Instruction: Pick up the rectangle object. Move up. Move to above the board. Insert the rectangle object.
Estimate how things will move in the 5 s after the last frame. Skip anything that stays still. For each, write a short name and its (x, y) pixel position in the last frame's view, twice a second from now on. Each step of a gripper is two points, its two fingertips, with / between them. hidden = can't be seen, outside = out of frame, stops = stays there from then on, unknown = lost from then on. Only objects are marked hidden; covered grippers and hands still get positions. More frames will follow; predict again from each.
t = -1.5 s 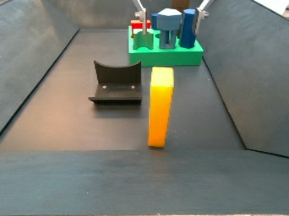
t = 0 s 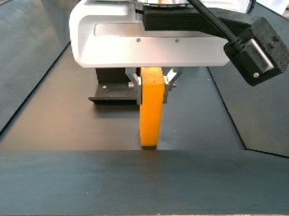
orange rectangular block: (151, 106) (153, 101) (154, 97) (156, 86) (160, 66) (164, 46) (167, 29) (167, 15) (166, 6) hidden hidden
gripper: (140, 101)/(162, 100) (141, 99)/(163, 98) (143, 98)/(165, 97) (144, 76)/(168, 75) (147, 56)/(174, 54) (149, 11)/(182, 10) outside outside outside outside outside

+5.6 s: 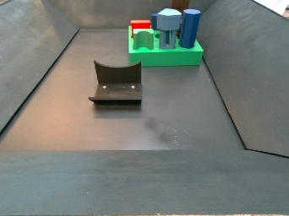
orange rectangular block: hidden hidden hidden (152, 1) (152, 1) (148, 4) (145, 7) (143, 7) (141, 8) (139, 9) (138, 10)

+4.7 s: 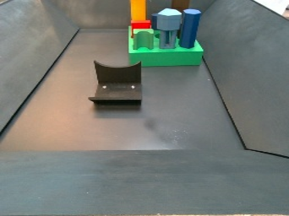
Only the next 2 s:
gripper: outside outside outside outside (133, 7)/(134, 11)

